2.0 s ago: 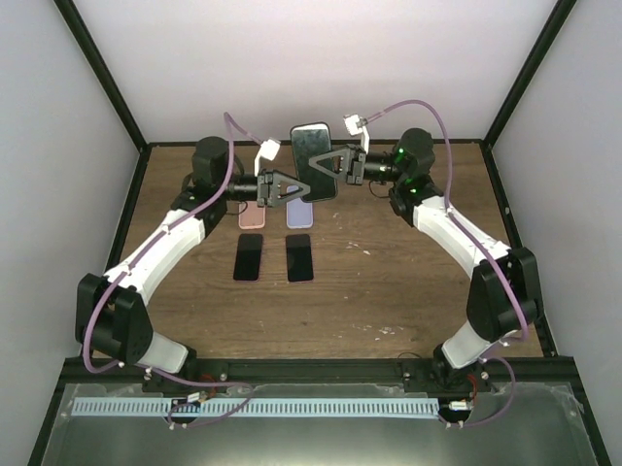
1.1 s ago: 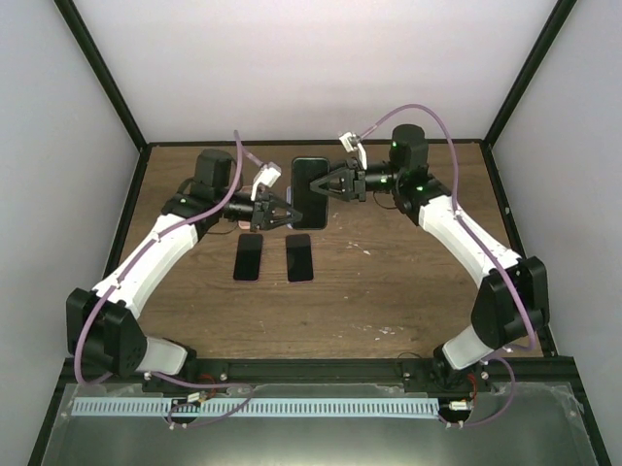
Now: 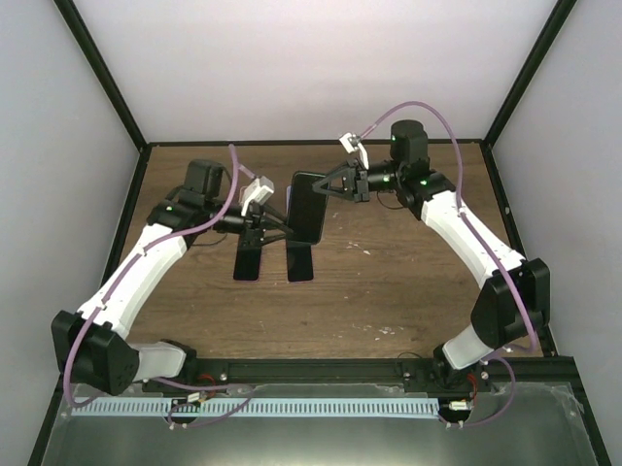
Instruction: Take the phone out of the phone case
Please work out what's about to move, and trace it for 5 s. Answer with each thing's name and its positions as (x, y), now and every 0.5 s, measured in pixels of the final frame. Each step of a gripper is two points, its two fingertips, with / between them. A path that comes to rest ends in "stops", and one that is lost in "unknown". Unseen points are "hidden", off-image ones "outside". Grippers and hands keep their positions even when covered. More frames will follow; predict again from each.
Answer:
robot's left gripper: (290, 224)/(292, 233) (282, 224)/(284, 233) (284, 225)/(286, 234) (283, 222)/(284, 228) (281, 214)/(281, 220) (270, 213)/(273, 219) (283, 228)/(282, 239) (286, 227)/(286, 236) (289, 224)/(290, 227) (293, 219)/(294, 222) (296, 219)/(296, 218)
robot's right gripper: (315, 187)/(315, 185) (315, 182)/(315, 181) (315, 181)/(315, 180) (317, 179)/(316, 179) (319, 174)/(318, 173) (323, 181)/(321, 180) (320, 177)/(319, 176) (320, 176)/(319, 175) (322, 176)/(321, 176) (316, 180)/(316, 180) (310, 185)/(309, 185)

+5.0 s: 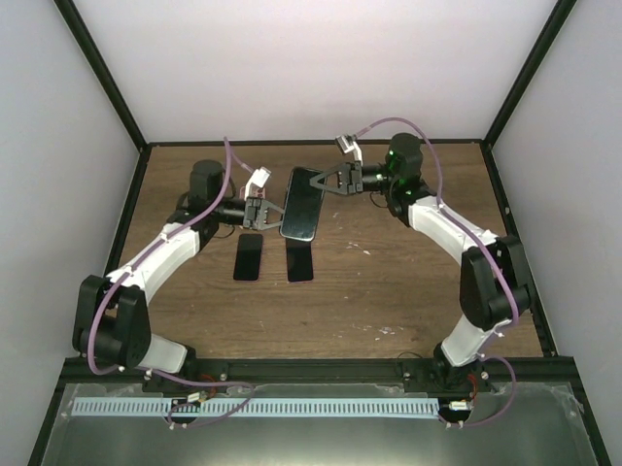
dark smartphone: (302, 204) (294, 193) (286, 196) (278, 198) (276, 200) (276, 200) (274, 201) (272, 198) (271, 199) (270, 198) (285, 151)
black phone case: (302, 204) (294, 193) (285, 196) (277, 198) (275, 200) (275, 200) (274, 201) (272, 198) (270, 200) (269, 199) (258, 205)
robot's left gripper: (296, 218)/(296, 218) (287, 208)/(287, 207) (277, 205)/(278, 204) (274, 207)/(274, 205) (273, 208)/(273, 206) (273, 208)/(273, 206) (272, 210)/(273, 208) (271, 204)/(271, 202) (270, 206)/(271, 204) (269, 205)/(270, 204) (255, 223)/(257, 221)
robot's right gripper: (309, 185)/(309, 185) (304, 175)/(306, 176) (300, 169)/(311, 157) (270, 206)/(280, 187) (268, 208)/(277, 189) (267, 209)/(275, 191) (269, 211)/(277, 194) (271, 204)/(275, 193) (272, 200)/(272, 199) (274, 198)/(274, 197) (287, 150)/(288, 148)

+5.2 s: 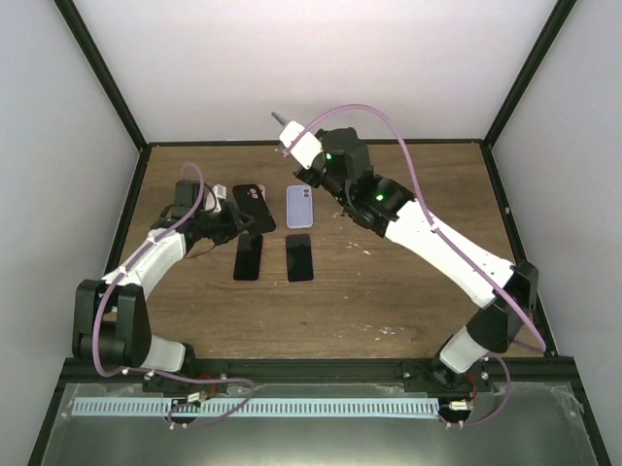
dark smartphone: (293, 130) (332, 118) (335, 119) (334, 120) (334, 120) (343, 108) (353, 144) (331, 188) (321, 179) stops
black phone case: (254, 209) (295, 201) (330, 202) (346, 201) (349, 206) stops
robot's left gripper: (252, 222)/(254, 220) (289, 211)/(291, 210) (322, 215)/(324, 214) (339, 212)/(340, 212) (336, 215)/(347, 210) (328, 201)/(346, 192) (279, 172)/(290, 157) (284, 187)/(290, 168) (299, 195)/(304, 178) (294, 189)/(296, 174) (309, 191)/(310, 181)
robot's right gripper: (300, 138)/(301, 136) (349, 124)/(350, 123) (347, 127)/(348, 125) (348, 126)/(349, 125) (347, 127)/(349, 126) (353, 119)/(355, 117) (352, 152)/(353, 150) (327, 205)/(327, 204) (317, 201)/(317, 200) stops

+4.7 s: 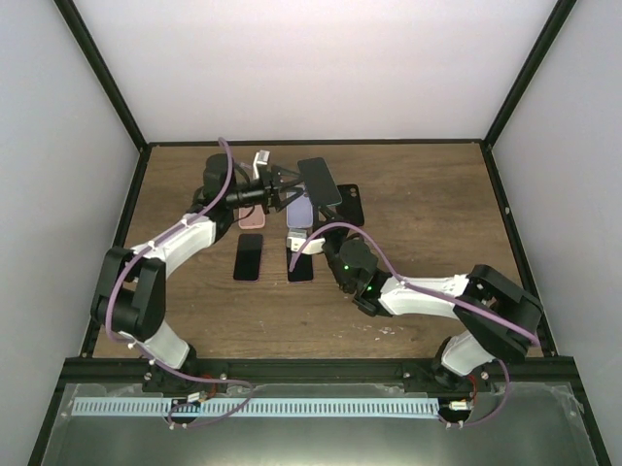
dark smartphone: (320, 182) (318, 183) (316, 189) (311, 208) (325, 236) (352, 255) (355, 257) stops
robot's left gripper: (303, 190)/(305, 177) (310, 192)/(311, 186) (310, 193)/(311, 191) (304, 206)/(304, 204) (324, 243)/(325, 242) (345, 256)/(346, 255) (348, 259)/(353, 255) (343, 264)/(364, 249) (307, 222)/(329, 210) (188, 178)/(215, 167) (174, 220)/(205, 216)
robot's right gripper: (316, 204)/(316, 203) (315, 204)/(315, 203) (312, 212)/(313, 207) (303, 240)/(311, 207) (334, 221)/(355, 184) (344, 208)/(368, 176) (344, 208)/(368, 177) (346, 203)/(371, 174) (372, 176)/(403, 157) (404, 177)/(437, 169) (417, 214)/(449, 212)

